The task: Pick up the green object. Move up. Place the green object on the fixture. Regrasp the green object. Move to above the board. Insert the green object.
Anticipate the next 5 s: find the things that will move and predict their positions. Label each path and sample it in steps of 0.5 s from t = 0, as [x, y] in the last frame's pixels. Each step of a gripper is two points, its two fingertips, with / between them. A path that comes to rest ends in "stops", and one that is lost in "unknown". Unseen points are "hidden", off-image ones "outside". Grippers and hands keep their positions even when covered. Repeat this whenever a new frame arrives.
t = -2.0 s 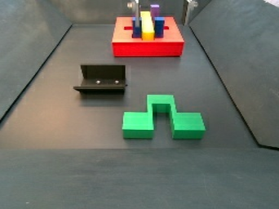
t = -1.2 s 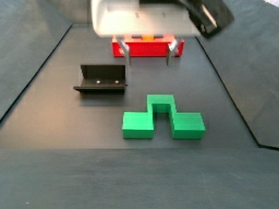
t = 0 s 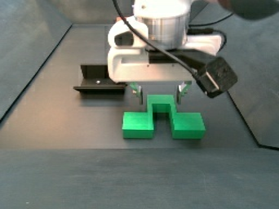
green arch-shaped block: [163, 119] [162, 119] [159, 118] [158, 114] [158, 109] [158, 103] [154, 97] [141, 83] [124, 69] [110, 58] [98, 49]
gripper: [141, 101]/[175, 101] [147, 103]/[169, 103] [148, 101]/[164, 101] [147, 101]/[162, 101] [144, 99]/[160, 100] [145, 84]/[162, 84] [144, 83]/[160, 83] [130, 64]/[147, 65] [117, 51]/[133, 52] [102, 38]/[119, 40] [93, 27]/[109, 30]

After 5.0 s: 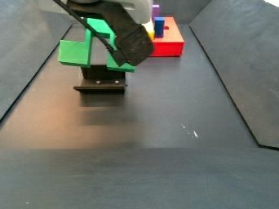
green arch-shaped block: [98, 49] [95, 53] [97, 62] [93, 65] [86, 63] [78, 48] [82, 50] [86, 55] [91, 65] [92, 66] [93, 69]
gripper: [93, 27]/[109, 30] [90, 31]/[105, 33] [92, 43]/[107, 45] [88, 47]/[102, 49] [82, 46]/[96, 48] [73, 27]/[88, 29] [71, 27]/[87, 27] [76, 33]/[92, 33] [82, 43]/[97, 44] [83, 45]/[98, 46] [75, 39]/[107, 41]

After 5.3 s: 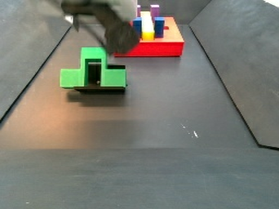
gripper: [76, 26]/[110, 30] [69, 17]/[101, 25] [56, 10]/[88, 21] [46, 3]/[79, 16] [45, 4]/[77, 15] [52, 10]/[82, 15] [60, 21]/[91, 23] [63, 27]/[95, 25] [63, 34]/[96, 32] [74, 37]/[106, 35] [70, 44]/[101, 43]

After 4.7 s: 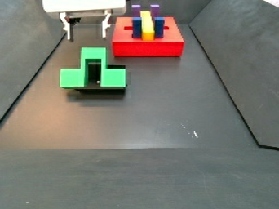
green arch-shaped block: [93, 71] [93, 71] [93, 71] [93, 71] [93, 71] [93, 71] [93, 71] [93, 71] [94, 69] [92, 64] [86, 46]
gripper: [71, 40]/[102, 39] [72, 45]/[104, 43] [75, 48]/[107, 46] [79, 53]/[109, 51] [80, 57]/[110, 55] [79, 58]/[109, 56] [79, 60]/[109, 58] [84, 60]/[104, 58] [86, 59]/[100, 58] [85, 57]/[99, 55] [83, 59]/[97, 58]

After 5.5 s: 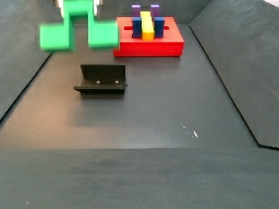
green arch-shaped block: [79, 28] hidden hidden hidden hidden hidden [146, 1] [146, 8] [147, 11] stops
gripper: [70, 13]/[87, 12] outside outside outside outside outside outside outside [140, 1]/[151, 1] stops

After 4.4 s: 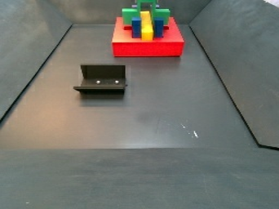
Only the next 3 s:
green arch-shaped block: [146, 12] [147, 13] [147, 15] [146, 16] [146, 17] [147, 19] [147, 22]
gripper: [139, 1]/[150, 1] [140, 1]/[151, 2] [141, 5]/[151, 5] [139, 5]/[150, 5] [140, 6]/[151, 7] [140, 7]/[151, 7] [141, 12]/[151, 12]

